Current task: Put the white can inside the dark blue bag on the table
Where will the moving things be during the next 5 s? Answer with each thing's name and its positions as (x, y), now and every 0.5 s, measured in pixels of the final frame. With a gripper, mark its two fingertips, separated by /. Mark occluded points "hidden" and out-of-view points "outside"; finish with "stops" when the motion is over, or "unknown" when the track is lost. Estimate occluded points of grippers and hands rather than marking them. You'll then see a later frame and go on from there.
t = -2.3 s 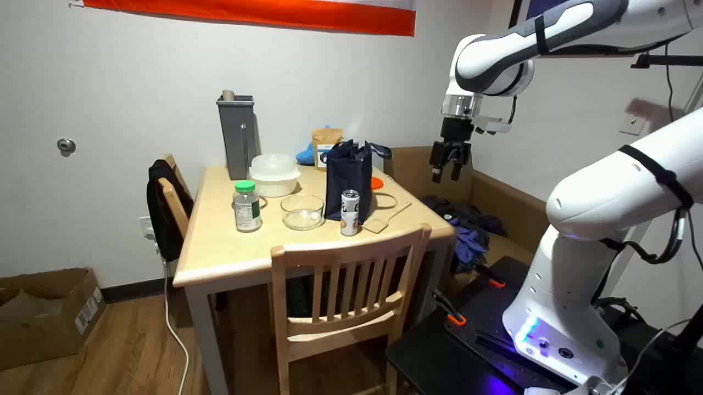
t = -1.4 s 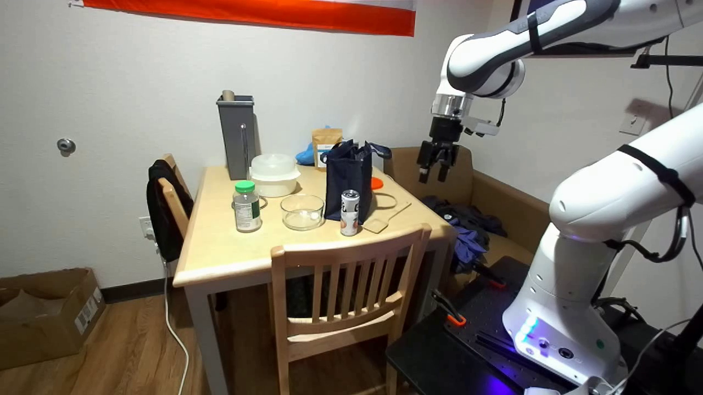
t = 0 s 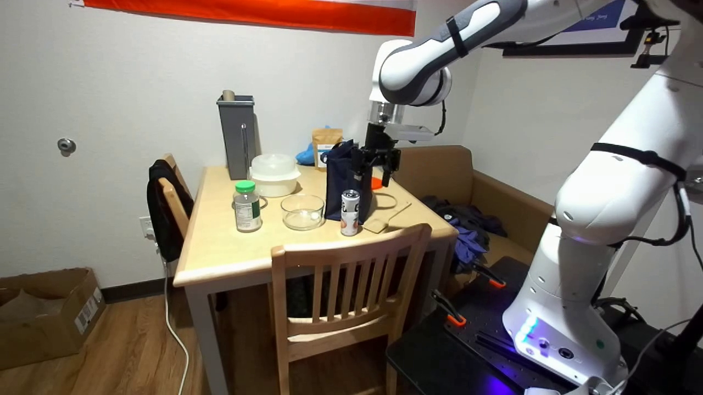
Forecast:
gripper: (384, 186)/(361, 189) (359, 186)/(336, 189) (356, 188)/(332, 190) (350, 190)/(323, 190) (349, 191)/(321, 189) (354, 191)/(326, 189) (362, 194)/(335, 193) (368, 198)/(341, 199) (367, 201)/(340, 202) (362, 200)/(338, 200) (357, 201)/(339, 201)

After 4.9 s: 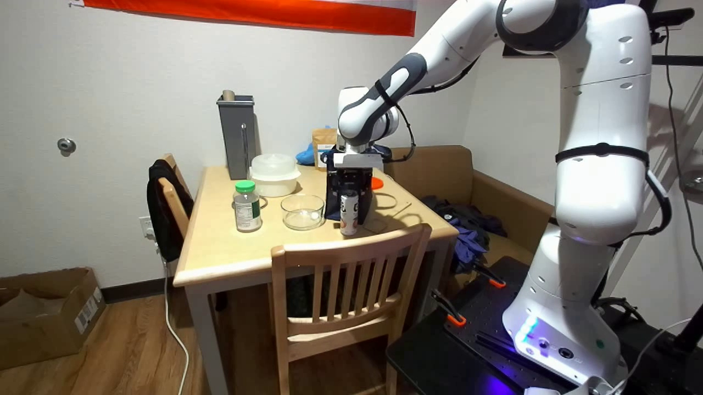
white can: (349, 213) (345, 210) (342, 196) (342, 174) (342, 148) (346, 130) (356, 122) (358, 123) (357, 125) (356, 128) (356, 137)
gripper: (358, 201)/(339, 201) (354, 199)/(337, 199) (352, 187)/(335, 187) (349, 163)/(332, 163) (349, 135)/(332, 135) (355, 118)/(338, 116) (367, 111)/(350, 109) (369, 113)/(353, 110) (368, 114)/(351, 111) (367, 117)/(350, 115) (366, 126)/(350, 125)

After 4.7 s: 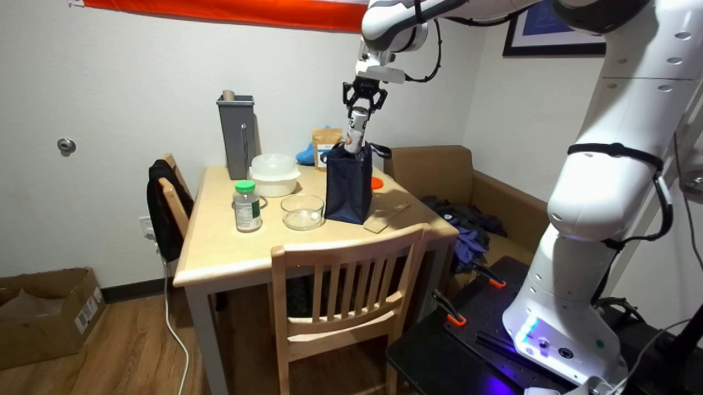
white can: (356, 129) (356, 141) (357, 145) (359, 145) (364, 145) (369, 143) (369, 142) (366, 141) (361, 139) stops
gripper: (366, 120)/(350, 117) (366, 131)/(350, 129) (366, 135)/(351, 134) (367, 136)/(352, 134) (373, 135)/(358, 134) (378, 132)/(363, 131) (379, 131)/(364, 129) (376, 131)/(361, 130) (371, 127)/(357, 125) stops

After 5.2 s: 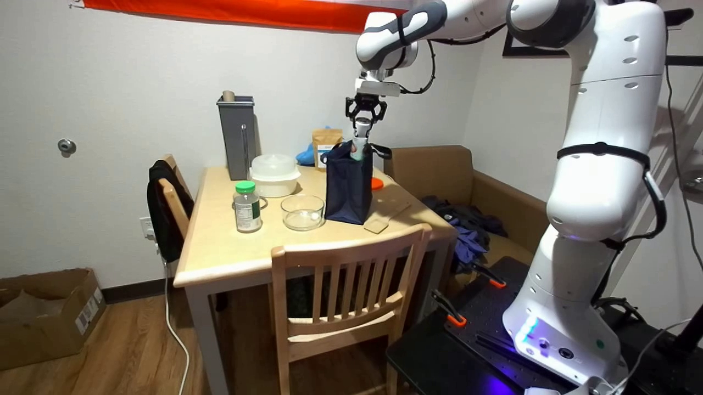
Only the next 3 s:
gripper: (369, 129)/(354, 127) (372, 136)/(358, 136) (373, 146)/(359, 146) (374, 156)/(360, 156) (376, 166)/(362, 167) (377, 167)/(360, 168) (378, 156)/(355, 157)

